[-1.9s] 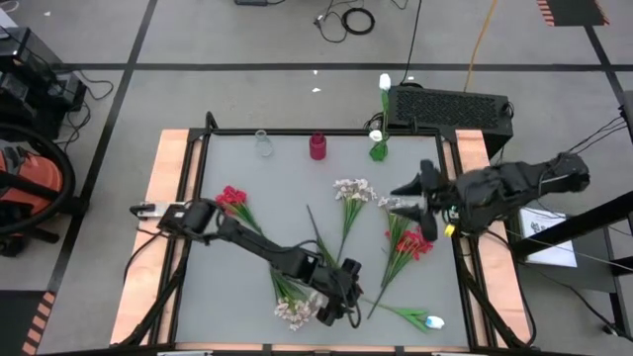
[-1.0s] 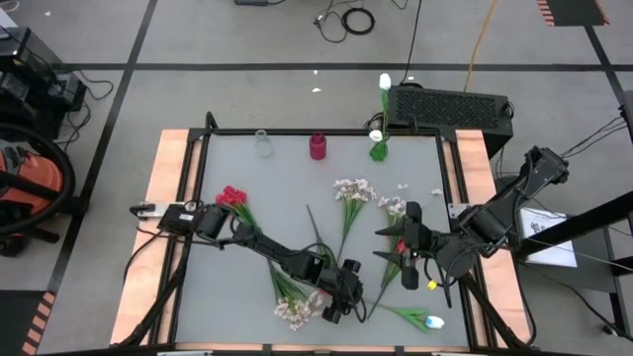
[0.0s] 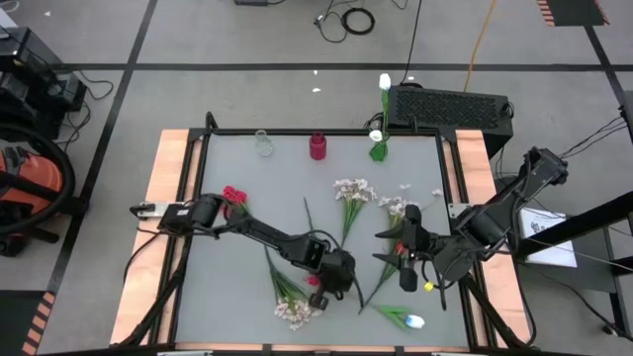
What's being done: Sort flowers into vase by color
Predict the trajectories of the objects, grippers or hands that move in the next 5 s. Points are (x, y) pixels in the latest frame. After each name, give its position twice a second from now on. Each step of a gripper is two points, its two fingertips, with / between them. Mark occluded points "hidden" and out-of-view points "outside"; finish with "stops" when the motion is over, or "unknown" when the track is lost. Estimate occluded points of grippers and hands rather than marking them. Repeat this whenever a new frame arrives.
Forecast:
white tulip: (394, 314) (393, 330) (389, 336) hidden hidden hidden hidden hidden (394, 311) (394, 310) (382, 288)
robot's left gripper: (339, 291)/(339, 291) (337, 302)/(337, 302) (332, 308)/(332, 308) (337, 299)/(337, 299) (337, 299)/(337, 299) (344, 299)/(341, 305) (359, 295)/(352, 315) (362, 292)/(357, 304) (359, 286)/(356, 295) (356, 289)/(356, 290) (326, 266)/(326, 266)
robot's right gripper: (373, 255)/(375, 238) (376, 295)/(377, 277) (380, 318)/(383, 302) (375, 326)/(379, 310) (375, 318)/(377, 308) (383, 320)/(383, 319) (390, 311)/(390, 311) (388, 304)/(388, 303) (388, 303)/(388, 303) (387, 303)/(387, 303) (386, 288)/(389, 274)

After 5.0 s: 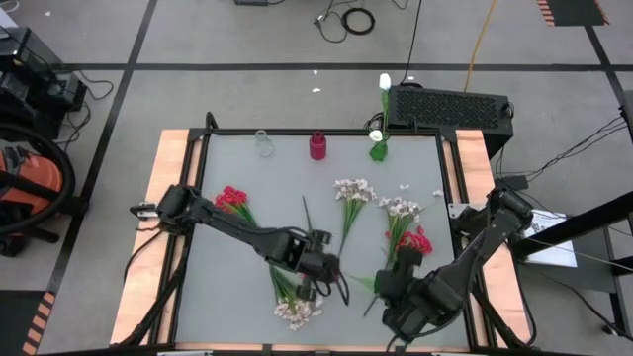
white tulip: (382, 288) (346, 214) (318, 231) (313, 261) (316, 272) (340, 255) (374, 212) (409, 168) (411, 142) (407, 120) (401, 118)
robot's left gripper: (326, 266)/(326, 266) (289, 215)/(289, 215) (286, 237)/(286, 238) (281, 255)/(281, 256) (283, 265)/(282, 266) (287, 262)/(287, 263) (288, 252)/(284, 271) (286, 239)/(285, 263) stops
robot's right gripper: (386, 288)/(389, 274) (387, 273)/(393, 258) (314, 270)/(314, 253) (296, 263)/(293, 242) (297, 282)/(294, 258) (295, 279)/(293, 273) (300, 263)/(300, 263) (376, 180)/(376, 180) (401, 131)/(401, 130) (395, 120)/(395, 120) (388, 119)/(388, 119)

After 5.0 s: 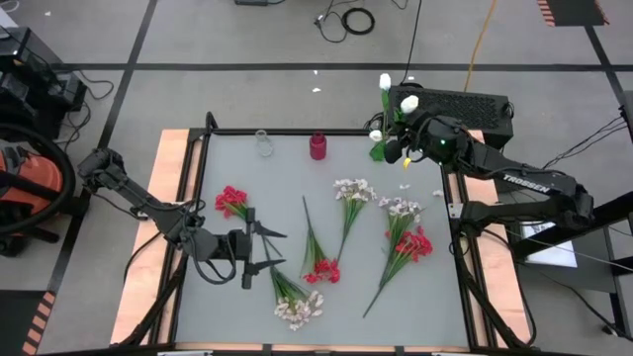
white tulip: (401, 118) (405, 115) (408, 110) (401, 111) (396, 120) (392, 129) (389, 130) stops
robot's left gripper: (287, 238)/(286, 261) (287, 238)/(286, 261) (287, 238)/(286, 261) (287, 238)/(286, 261) (286, 238)/(285, 261) (286, 238)/(285, 261) (282, 221)/(285, 243) (278, 230)/(281, 251) (299, 243)/(296, 259) (285, 237)/(282, 250) (267, 235)/(269, 248)
robot's right gripper: (388, 119)/(388, 119) (392, 117)/(392, 117) (395, 112)/(395, 112) (391, 112)/(392, 111) (395, 125)/(402, 122) (408, 139)/(424, 132) (414, 161)/(419, 149) (400, 217)/(395, 193) (364, 260)/(361, 242) (338, 269)/(336, 256) (332, 269)/(331, 257)

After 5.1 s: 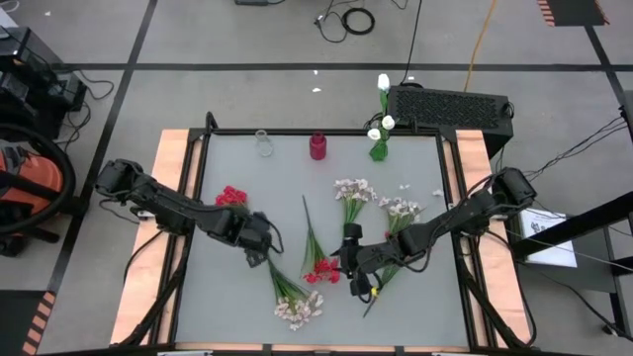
red flower bunch: (242, 213) (242, 213) (242, 213) (242, 213) (242, 210) (250, 203) (292, 189) (316, 204) (322, 227) (328, 228) (328, 226)
pale pink flower bunch: (292, 296) (292, 296) (292, 296) (292, 296) (292, 296) (255, 302) stops
robot's left gripper: (253, 233)/(259, 244) (245, 227)/(257, 229) (246, 223)/(257, 222) (244, 224)/(256, 222) (244, 220)/(254, 219) (253, 212)/(253, 212) (285, 204)/(285, 204) (303, 225)/(303, 226) (316, 247)/(316, 247) (319, 244)/(319, 244) (313, 250)/(313, 259)
robot's right gripper: (331, 267)/(330, 256) (326, 259)/(326, 248) (321, 260)/(320, 248) (322, 260)/(321, 249) (323, 263)/(322, 252) (323, 264)/(322, 252) (317, 258)/(318, 247) (305, 257)/(304, 239) (309, 267)/(306, 245) (308, 259)/(307, 254) (312, 256)/(312, 256)

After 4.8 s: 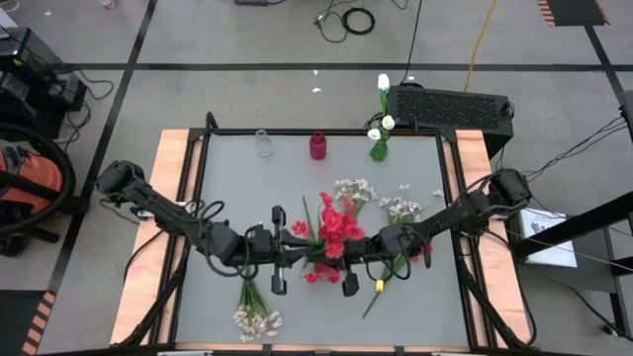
red flower bunch: (328, 228) (327, 223) (326, 220) (321, 224) (311, 214) (293, 161) (291, 106) (292, 93) (290, 90) (294, 94) (299, 98)
robot's left gripper: (319, 246)/(319, 249) (309, 243)/(308, 265) (323, 232)/(322, 257) (331, 230)/(329, 253) (327, 237)/(327, 238) (309, 163)/(309, 166) (305, 121)/(305, 123) (306, 114)/(307, 116) (304, 108)/(304, 110) (304, 111)/(305, 112) (311, 117)/(312, 119)
robot's right gripper: (308, 258)/(308, 257) (321, 252)/(321, 252) (324, 244)/(324, 243) (327, 244)/(327, 244) (331, 249)/(333, 244) (339, 247)/(343, 233) (339, 245)/(342, 232) stops

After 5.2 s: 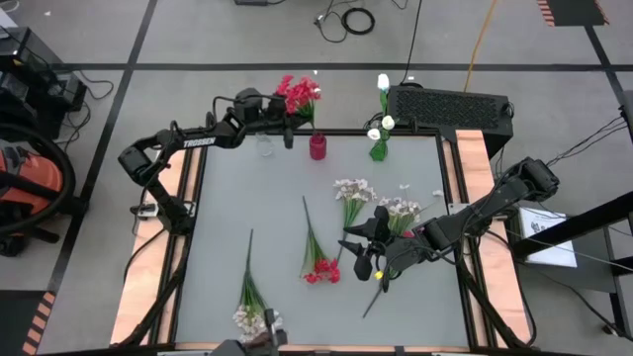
red flower bunch: (301, 100) (309, 116) stops
red flower bunch: (318, 254) (318, 254) (318, 254) (318, 254) (318, 254) (318, 254) (320, 253) (333, 247) (328, 244) (316, 236) (336, 228)
robot's left gripper: (311, 117)/(311, 119) (304, 128)/(307, 137) (287, 147)/(290, 156) (289, 211)/(284, 224) (307, 231)/(301, 245) (312, 228)/(305, 240) (311, 224)/(305, 232) (311, 225)/(310, 226) (300, 226)/(299, 226) (292, 216)/(292, 216) (318, 215)/(318, 215)
robot's right gripper: (339, 241)/(344, 230) (339, 241)/(344, 231) (337, 245)/(342, 235) (339, 253)/(343, 243) (342, 256)/(346, 245) (350, 259)/(354, 248) (348, 254)/(352, 242) (347, 248)/(350, 237) (345, 230)/(349, 219) (324, 220)/(328, 208) (319, 224)/(325, 199)

